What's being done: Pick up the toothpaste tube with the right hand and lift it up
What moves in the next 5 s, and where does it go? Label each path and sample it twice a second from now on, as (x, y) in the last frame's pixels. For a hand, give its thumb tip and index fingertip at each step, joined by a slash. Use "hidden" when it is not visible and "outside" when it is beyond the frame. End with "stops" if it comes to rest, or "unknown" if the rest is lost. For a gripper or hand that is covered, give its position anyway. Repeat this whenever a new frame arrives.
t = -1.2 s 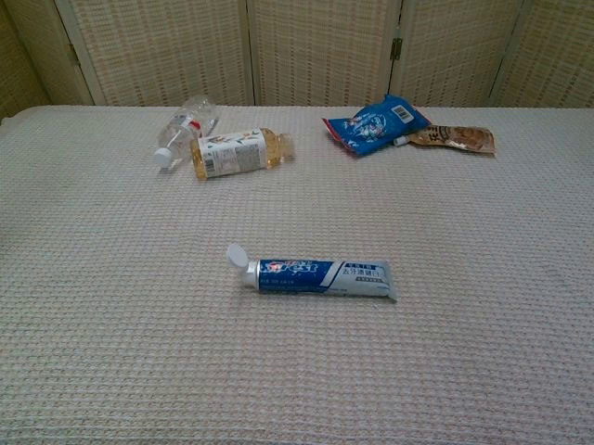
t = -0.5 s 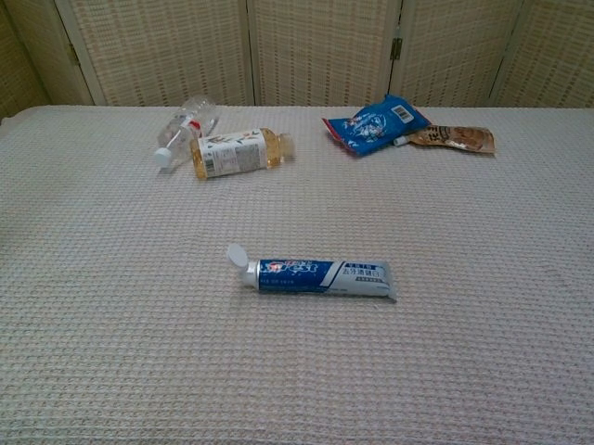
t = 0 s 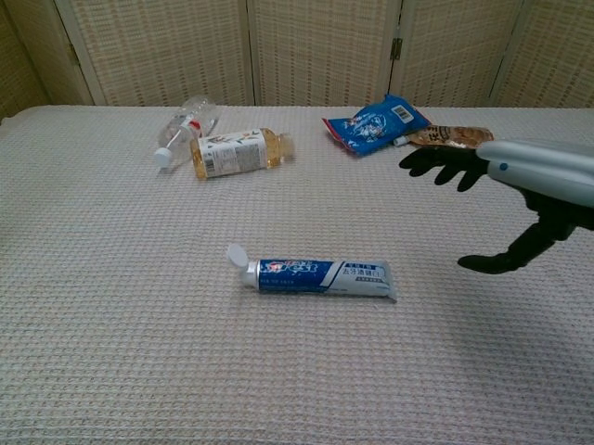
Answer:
blue and white toothpaste tube: (316, 276) (316, 276) (316, 276) (313, 272) (321, 220) (327, 182) (312, 180) (303, 169) (294, 177) (255, 193) (222, 183)
left robot hand: outside outside outside outside outside (106, 155)/(173, 118) (171, 160)/(246, 115) (157, 159)/(223, 119) (148, 142)/(202, 70) (176, 64)/(206, 1) (125, 2)/(242, 3)
right robot hand: (459, 261)/(400, 165) (337, 299)/(294, 232) (320, 299)/(294, 256) (309, 286)/(294, 255) (315, 232)/(303, 200) (322, 194)/(312, 160) (308, 193)/(299, 159) (303, 183)/(295, 146) (294, 193)/(289, 155) (251, 209)/(248, 166) (216, 196)/(219, 154)

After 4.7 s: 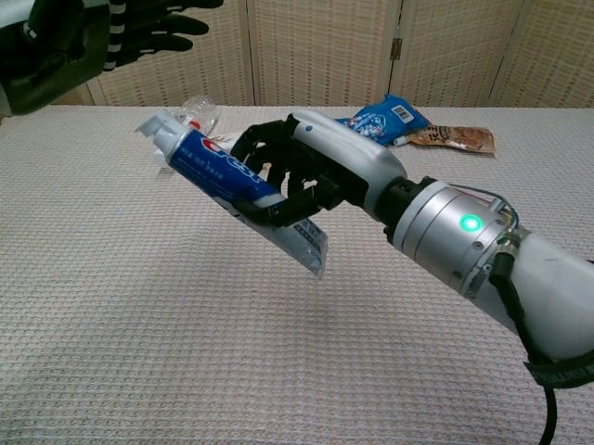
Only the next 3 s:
blue and white toothpaste tube: (237, 190) (212, 179) (208, 178) (236, 187) (295, 207) (342, 227) (325, 256)
left robot hand: (82, 5)/(223, 2) (153, 0)/(254, 4) (193, 0)/(260, 0) (194, 2)/(247, 9) (177, 20)/(216, 26) (149, 65)/(177, 54) (108, 87)/(136, 60)
right robot hand: (233, 204)/(232, 161) (204, 190)/(210, 148) (197, 186)/(207, 145) (224, 199)/(233, 149) (286, 219)/(281, 166) (339, 241)/(317, 204) (358, 215)/(316, 158)

